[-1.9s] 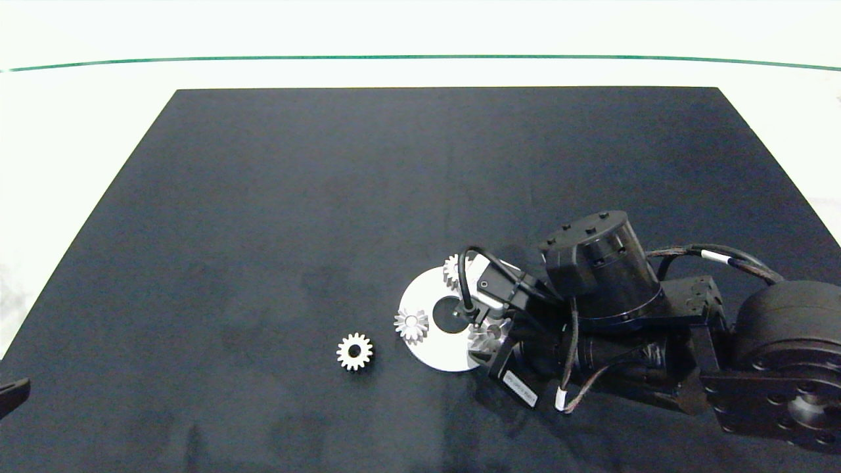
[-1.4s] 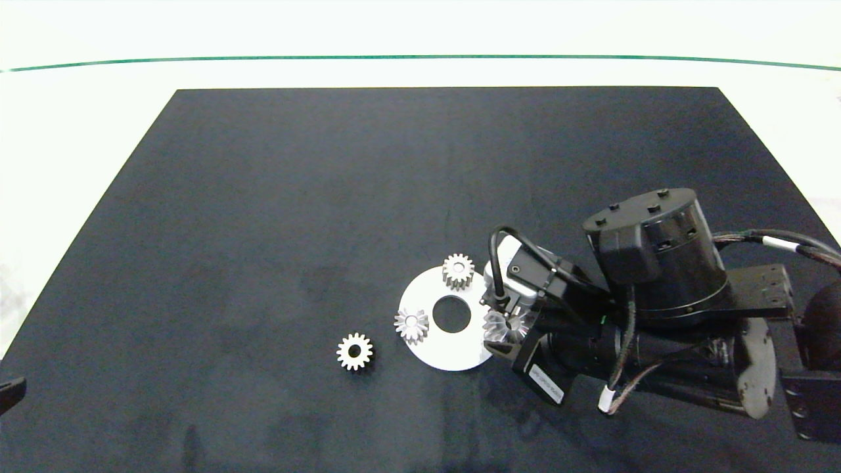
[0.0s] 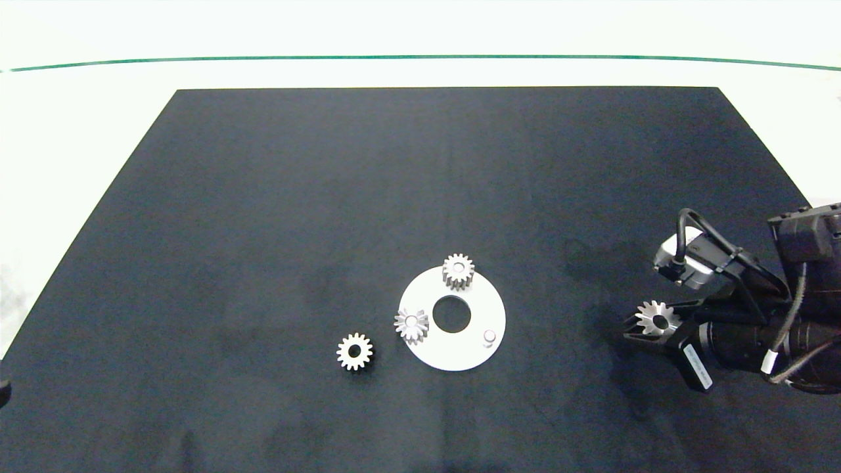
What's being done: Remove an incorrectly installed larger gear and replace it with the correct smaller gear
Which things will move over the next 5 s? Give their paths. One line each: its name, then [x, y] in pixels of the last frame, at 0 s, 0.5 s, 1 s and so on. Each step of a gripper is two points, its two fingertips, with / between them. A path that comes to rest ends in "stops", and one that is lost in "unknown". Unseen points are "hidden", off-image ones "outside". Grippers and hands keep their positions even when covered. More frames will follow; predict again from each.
robot's left gripper: outside outside outside outside outside/[31, 423] [44, 352]/[133, 417] [116, 366]/[183, 453] [188, 349]/[243, 438] [251, 337]/[300, 420] [290, 316]/[340, 385] [307, 320]/[356, 386]
robot's right gripper: [639, 324]/[648, 316] [642, 317]/[651, 311] [617, 335]/[672, 298] [627, 331]/[684, 293] [663, 322]/[729, 281] [715, 309]/[794, 263] [757, 295]/outside [761, 297]/outside [758, 305]/outside [759, 312]/outside [758, 316]/outside

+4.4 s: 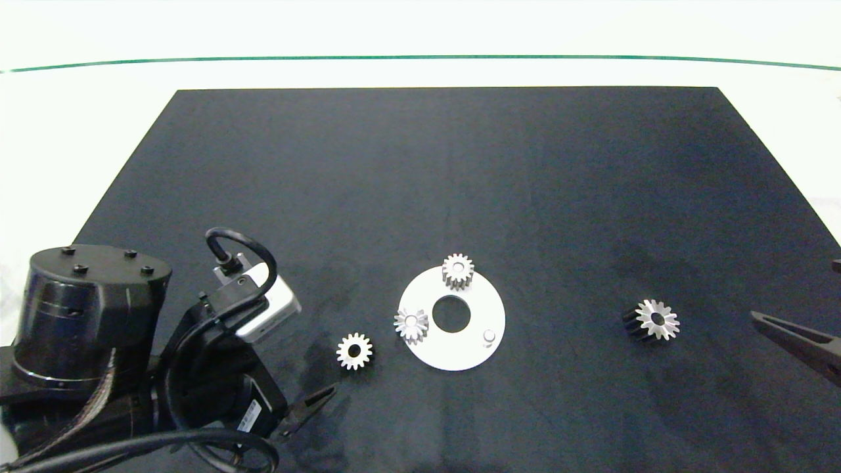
robot's left gripper: [283, 318]/[334, 390] [302, 321]/[350, 387] [328, 326]/[376, 393] [334, 325]/[382, 390] [339, 328]/[384, 389] [345, 335]/[383, 384] [351, 335]/[382, 374] [354, 338]/[377, 368] [356, 344]/[372, 364] [360, 351]/[368, 361] [354, 360]/[362, 371]
robot's right gripper: [759, 311]/outside [758, 314]/outside [758, 318]/outside [757, 321]/outside [761, 320]/outside [760, 325]/outside stops

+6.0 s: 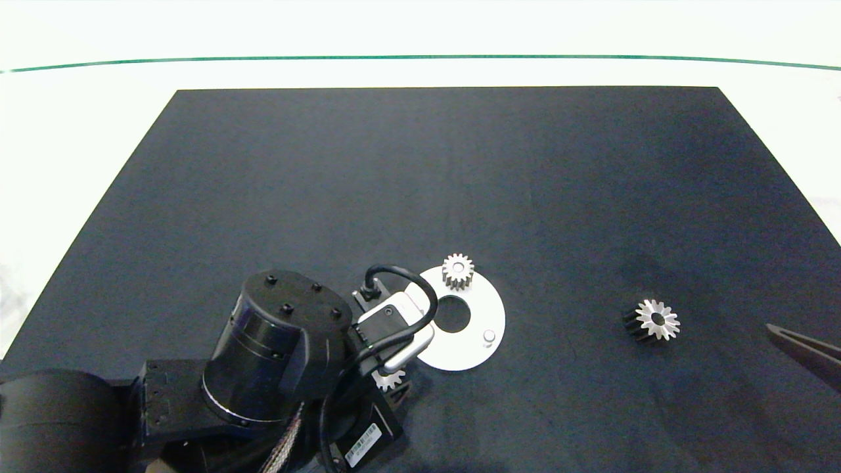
smaller silver gear: [388, 372] [424, 355] [456, 340] hidden hidden hidden hidden hidden hidden hidden hidden
robot's left gripper: [390, 363]/[399, 376] [424, 332]/[433, 346] [458, 330]/[468, 344] [482, 343]/[491, 357] [508, 333]/[518, 347] [522, 329]/[532, 342] [519, 330]/[528, 342] [516, 326]/[525, 338] [506, 327]/[516, 339] [493, 329]/[502, 340] [483, 317]/[514, 357]
robot's right gripper: [774, 325]/outside [794, 307]/outside outside outside outside outside outside outside outside outside outside

